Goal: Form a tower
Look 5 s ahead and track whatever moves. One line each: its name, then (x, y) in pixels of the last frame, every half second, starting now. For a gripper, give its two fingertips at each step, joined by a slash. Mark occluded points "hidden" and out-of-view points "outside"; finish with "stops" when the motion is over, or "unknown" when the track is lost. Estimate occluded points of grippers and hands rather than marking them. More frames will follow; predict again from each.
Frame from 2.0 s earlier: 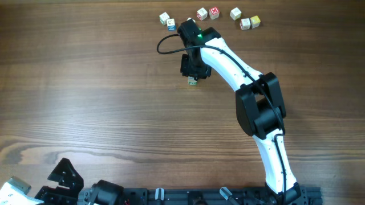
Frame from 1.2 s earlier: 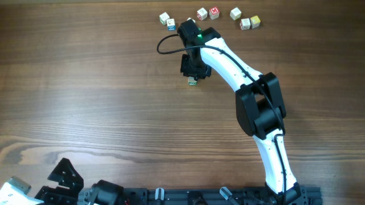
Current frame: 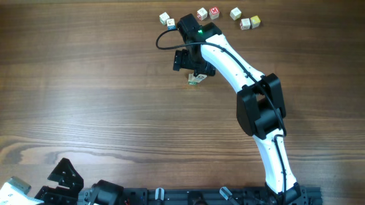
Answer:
robot's right gripper: (180, 69)/(205, 73) (183, 71)/(203, 73) (189, 72)/(197, 73) (185, 72)/(202, 74) (184, 80)/(197, 80) (187, 78)/(199, 78) (188, 78)/(197, 78) stops

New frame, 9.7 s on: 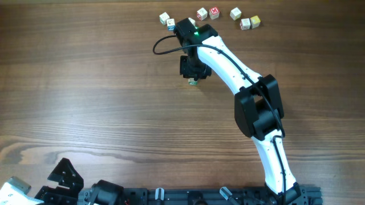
robot's right gripper: (190, 77)/(197, 77) (190, 76)/(197, 77) (190, 77)/(197, 77) (187, 77)/(200, 77) (179, 75)/(204, 76) (178, 55)/(205, 57) (224, 10)/(261, 18) (294, 16)/(330, 38) (296, 17)/(327, 42) (291, 19)/(322, 43) (297, 9)/(327, 35)

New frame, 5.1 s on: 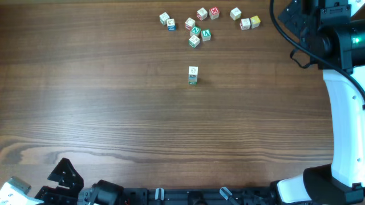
robot's left gripper: (46, 187)/(67, 159) (46, 187)/(67, 159) (47, 187)/(67, 159) (46, 187)/(67, 160) (46, 187)/(67, 159) (46, 187)/(67, 159) (46, 187)/(67, 159) (46, 187)/(67, 159) (47, 184)/(65, 156) (67, 152)/(73, 126) (66, 123)/(79, 105)
robot's right gripper: (297, 9)/(327, 35) (297, 12)/(326, 37) (301, 36)/(326, 62) (307, 86)/(326, 111) (320, 96)/(329, 111) (289, 100)/(312, 110) (279, 101)/(306, 107) stops

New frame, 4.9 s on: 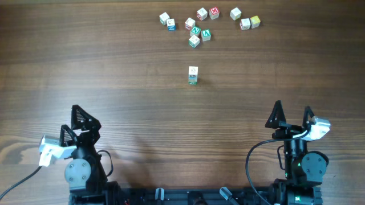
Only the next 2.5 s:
robot's left gripper: (64, 125)/(75, 106) (80, 117)/(102, 104) (87, 114)/(113, 105) stops

